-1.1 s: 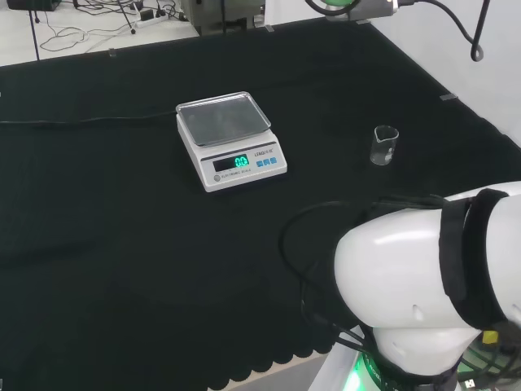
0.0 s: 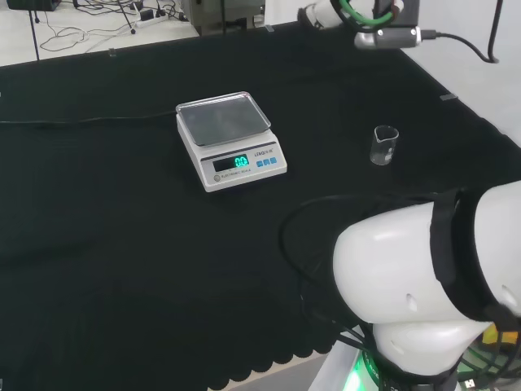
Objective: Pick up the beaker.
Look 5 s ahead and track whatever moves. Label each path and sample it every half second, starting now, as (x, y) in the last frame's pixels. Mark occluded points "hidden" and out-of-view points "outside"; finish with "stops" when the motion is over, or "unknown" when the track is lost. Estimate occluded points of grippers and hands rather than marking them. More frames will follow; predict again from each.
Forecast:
robot's hand: (312, 2) (337, 31) (358, 47) (367, 70) (368, 88) (375, 77) (380, 42) (380, 91) (377, 106) (375, 118) (370, 130)

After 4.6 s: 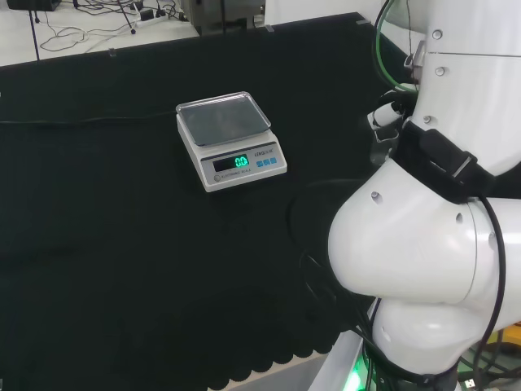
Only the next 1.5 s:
small glass beaker: (384, 145) (384, 145) (384, 140) (384, 133)
robot's hand: (374, 119) (370, 130) (373, 144) (374, 138)

